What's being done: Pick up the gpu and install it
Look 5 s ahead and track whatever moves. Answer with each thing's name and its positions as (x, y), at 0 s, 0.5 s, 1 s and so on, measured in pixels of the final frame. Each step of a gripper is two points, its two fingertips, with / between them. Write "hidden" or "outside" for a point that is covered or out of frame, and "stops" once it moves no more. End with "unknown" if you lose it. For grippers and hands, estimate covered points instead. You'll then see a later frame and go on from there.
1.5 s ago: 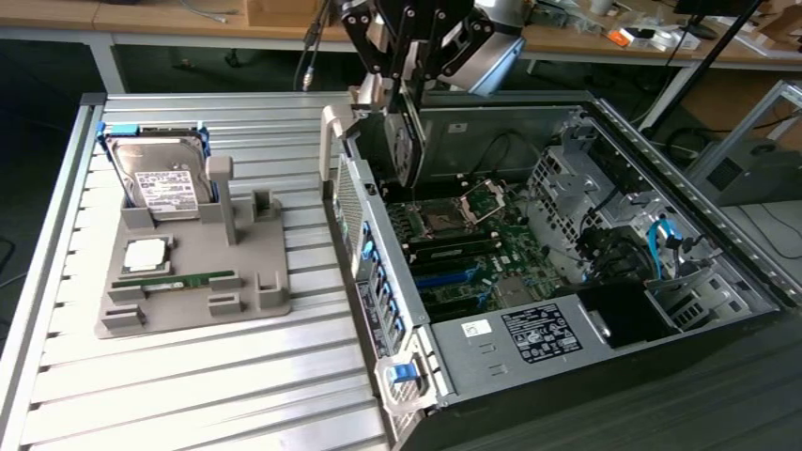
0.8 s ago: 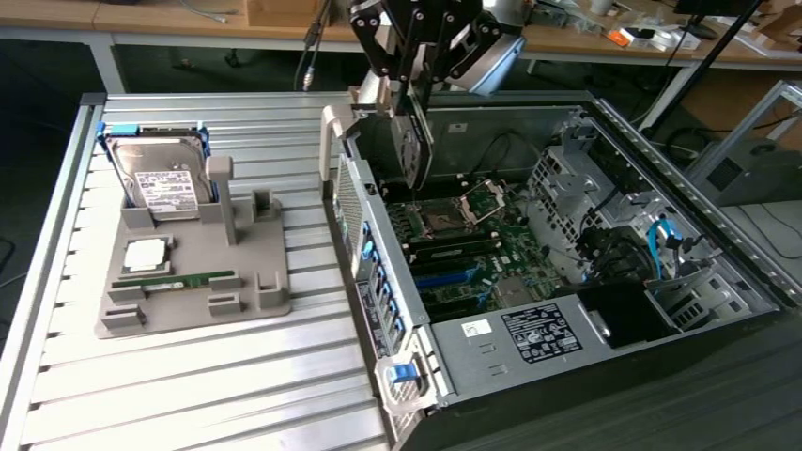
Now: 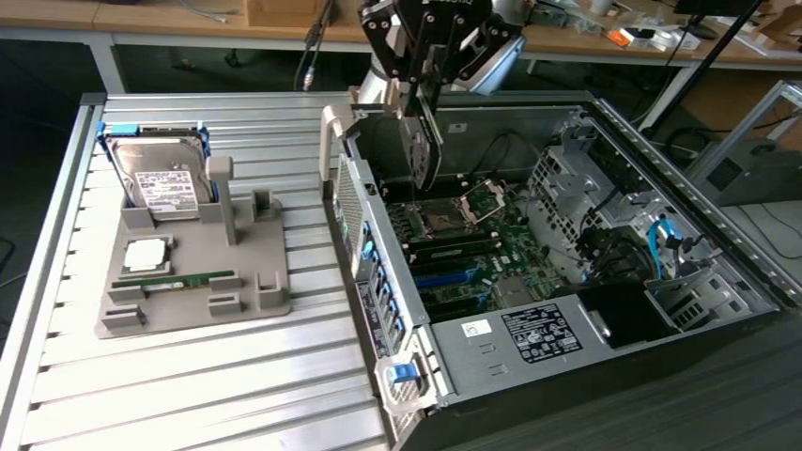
graphics card: (417, 137) (422, 137) (427, 138) (431, 139) (434, 140) (436, 143) (439, 145) (442, 147) (446, 149) (450, 150) (454, 152)
gripper: (424, 109)/(408, 109) (430, 110)/(414, 110) (434, 111)/(418, 111) (437, 112)/(421, 112) (439, 114)/(423, 114) (442, 116)/(426, 116) (445, 119)/(430, 119) (448, 123)/(432, 123) (450, 126)/(435, 126) (454, 128)/(439, 128) (459, 131)/(444, 131)

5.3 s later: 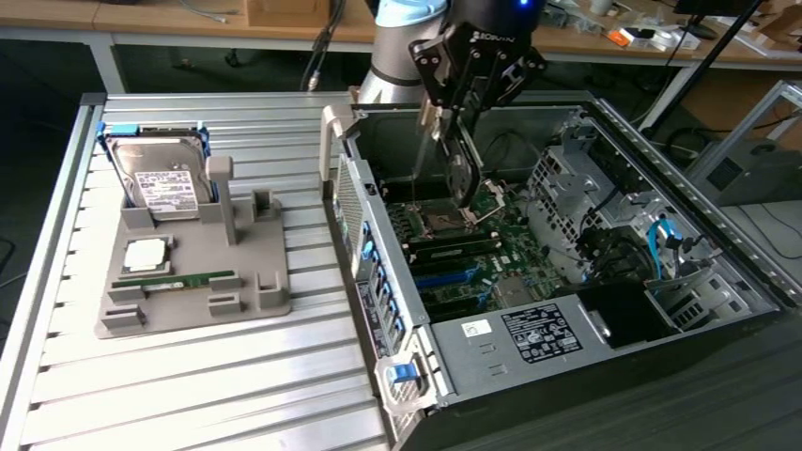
graphics card: (456, 153) (460, 154) (464, 156) (469, 157) (473, 158) (477, 159) (480, 160) (484, 161) (487, 162) (491, 164) (496, 165)
gripper: (462, 132)/(447, 132) (466, 134)/(452, 134) (471, 135)/(457, 135) (475, 136)/(461, 136) (479, 138)/(465, 138) (483, 139)/(469, 139) (486, 139)/(473, 140) (490, 141)/(476, 141) (494, 141)/(481, 142) (499, 142)/(486, 142) (504, 143)/(491, 144)

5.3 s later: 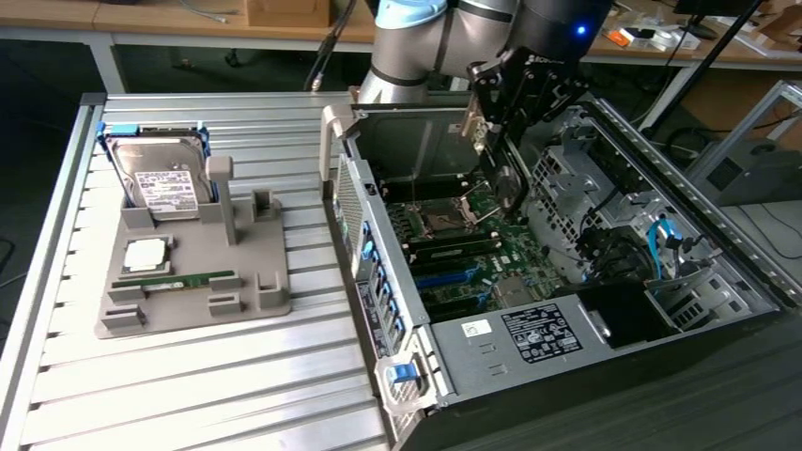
graphics card: (499, 165) (502, 167) (504, 170) (502, 173) (500, 177) (503, 180) (506, 182) (509, 184) stops
gripper: (507, 144)/(494, 144) (511, 146)/(498, 146) (512, 151)/(499, 151) (510, 157)/(497, 157) (508, 162)/(495, 163) (511, 166)/(499, 166) (515, 168)/(503, 168) (518, 170)/(506, 170) stops

